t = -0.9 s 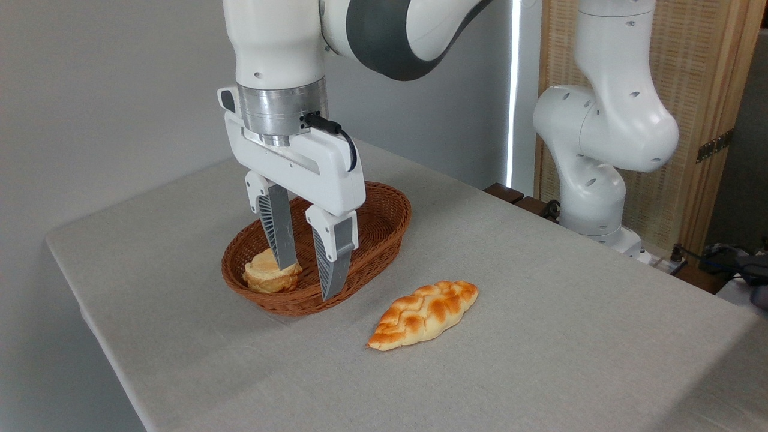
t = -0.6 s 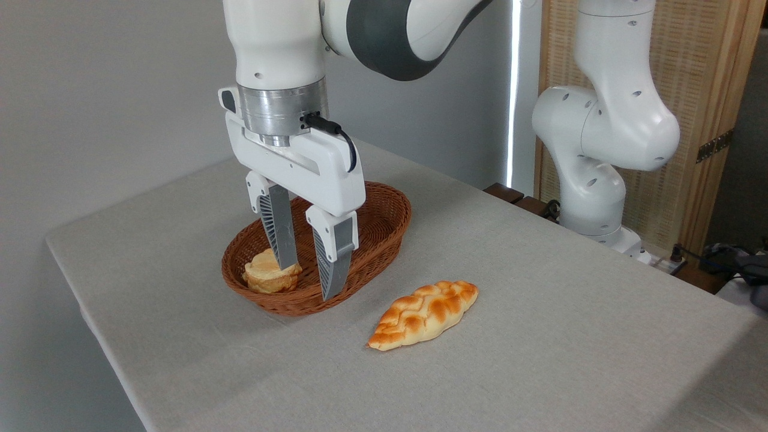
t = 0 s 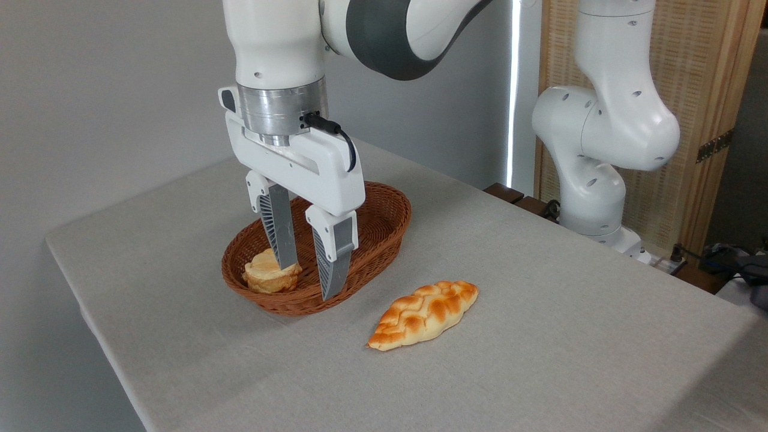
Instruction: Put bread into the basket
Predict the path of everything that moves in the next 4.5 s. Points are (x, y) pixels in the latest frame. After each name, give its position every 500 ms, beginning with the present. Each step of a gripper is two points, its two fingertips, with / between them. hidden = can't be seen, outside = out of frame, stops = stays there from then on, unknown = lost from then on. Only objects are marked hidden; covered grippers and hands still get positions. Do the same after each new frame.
braided bread loaf: (422, 314) (422, 314) (422, 314) (422, 314) (422, 314) (422, 314) (397, 294) (369, 266) (347, 244) (326, 222)
robot gripper: (288, 266)/(331, 296) (324, 265)/(365, 294) (386, 275)/(425, 306) (411, 293)/(448, 322) (415, 298)/(450, 327) (418, 301)/(445, 323) (398, 279)/(420, 296) (368, 249)/(393, 267) (343, 226)/(372, 244) (318, 203)/(351, 222)

